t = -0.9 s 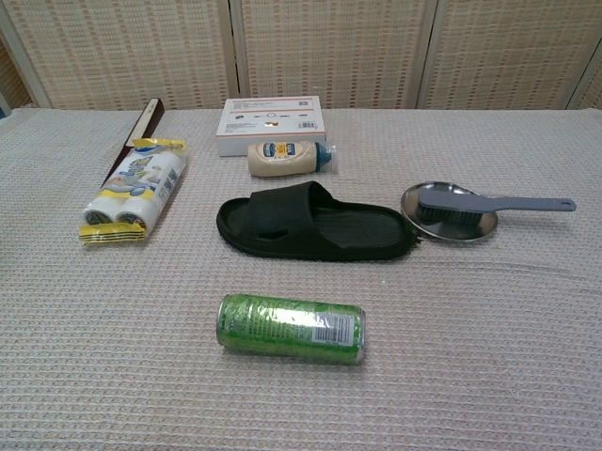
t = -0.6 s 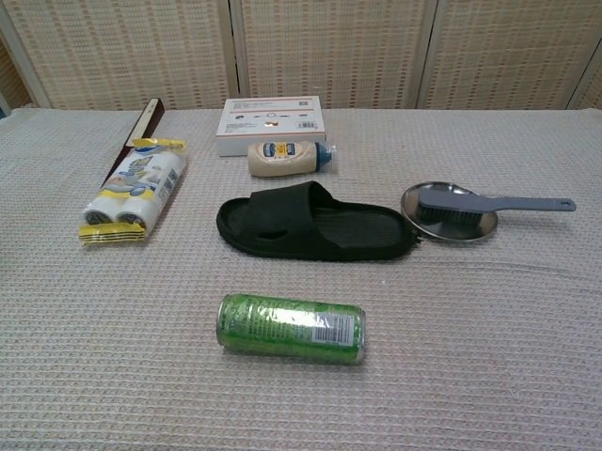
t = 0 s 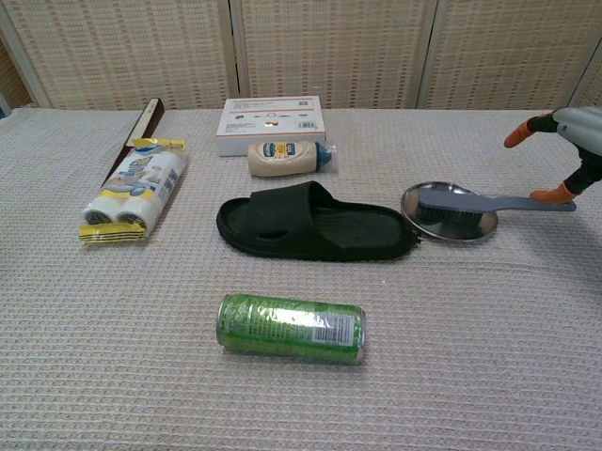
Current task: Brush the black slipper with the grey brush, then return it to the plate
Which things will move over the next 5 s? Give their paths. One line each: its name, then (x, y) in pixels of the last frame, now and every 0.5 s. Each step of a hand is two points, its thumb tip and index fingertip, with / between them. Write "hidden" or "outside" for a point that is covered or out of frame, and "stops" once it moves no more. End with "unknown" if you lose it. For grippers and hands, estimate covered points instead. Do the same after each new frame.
grey brush: (491, 205) (491, 205) (491, 205) (492, 208) (489, 204) (484, 195) (448, 186) (398, 200) (377, 212) (379, 213) (396, 214)
robot hand with orange fingertips: (532, 195)/(507, 145) (479, 217)/(459, 178) (466, 221)/(451, 191) (460, 221)/(451, 195) (452, 217)/(450, 192) (448, 207)/(446, 181) (411, 197)/(404, 170) (375, 217)/(363, 192) (346, 232)/(335, 206) (341, 232)/(331, 205) (365, 234)/(353, 204)

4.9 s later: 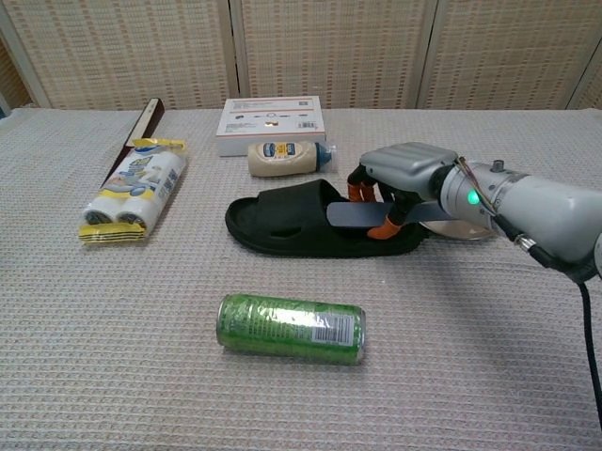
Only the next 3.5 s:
grey brush: (400, 214) (383, 214) (398, 213) (385, 212) (432, 193) (495, 181) (499, 212) (499, 210)
robot hand with orange fingertips: (369, 234)/(357, 204) (350, 233)/(338, 204) (369, 233)/(356, 204) (356, 232)/(342, 204) (397, 210)/(386, 183) (455, 195)/(448, 168) (462, 225)/(453, 198) (468, 216)/(435, 154)

